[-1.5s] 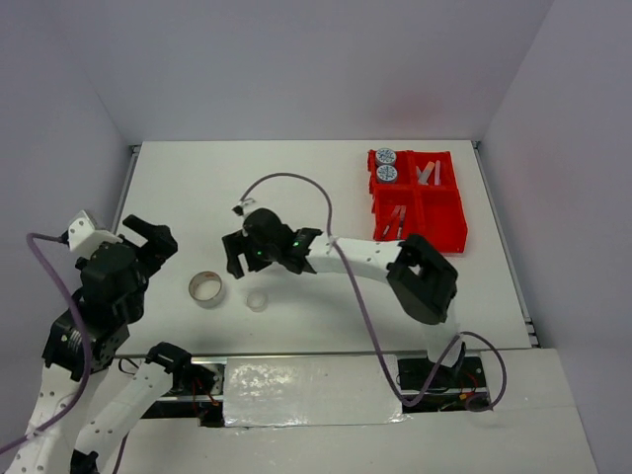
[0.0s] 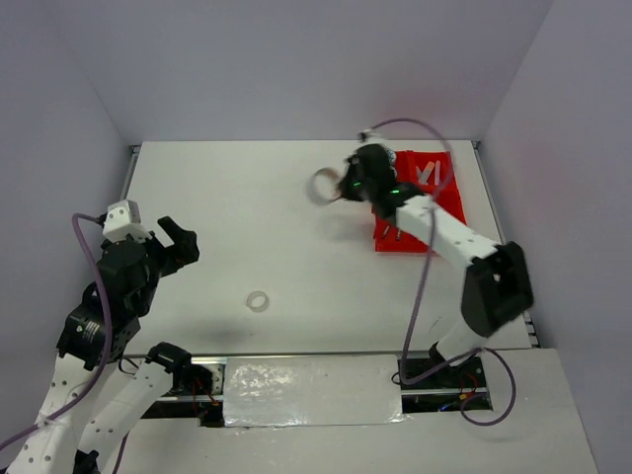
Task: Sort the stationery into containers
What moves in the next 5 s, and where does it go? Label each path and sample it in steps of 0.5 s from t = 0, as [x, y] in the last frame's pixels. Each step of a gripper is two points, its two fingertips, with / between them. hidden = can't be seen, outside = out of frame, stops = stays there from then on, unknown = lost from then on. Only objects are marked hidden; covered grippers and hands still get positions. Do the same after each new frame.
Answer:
large beige tape roll: [324, 187] [387, 189] [415, 206] [439, 222] hidden [439, 222] stops
small clear tape roll: [257, 301] [257, 301] [257, 301] [257, 301] [257, 301] [257, 301] [257, 301] [338, 242] [434, 191] [445, 205] [441, 215]
robot's left gripper: [158, 244]/[194, 231] [172, 242]/[208, 231] [180, 241]/[216, 232] [182, 251]/[217, 240] [178, 258]/[213, 244] [148, 253]/[184, 234] [147, 254]/[183, 235] [151, 254]/[187, 237] [158, 249]/[194, 235] [164, 248]/[200, 235] [164, 248]/[200, 235]
robot's right gripper: [340, 187]/[340, 187] [450, 203]/[450, 203] [458, 209]/[458, 209] [447, 206]/[465, 217] [368, 180]/[392, 184] [256, 279]/[272, 270] [259, 296]/[270, 289] [298, 263]/[298, 263] [465, 194]/[465, 195] [455, 209]/[456, 209] [449, 216]/[453, 218]

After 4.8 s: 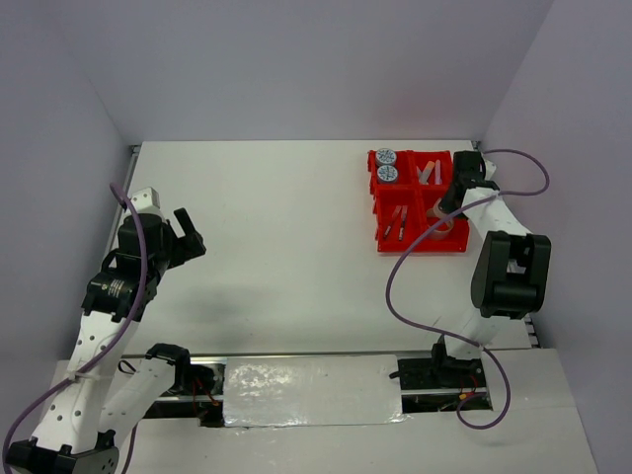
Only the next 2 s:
small clear tape roll: [441, 208] [441, 223] stops
robot's left gripper: [164, 248]/[200, 235] [164, 248]/[200, 235] [163, 244]/[198, 230] [131, 238]/[169, 219] [127, 258]/[164, 239]
robot's right gripper: [451, 212]/[454, 213] [443, 214]/[456, 221] [436, 185]/[458, 195] [438, 220]/[478, 228] [455, 242]/[496, 248]

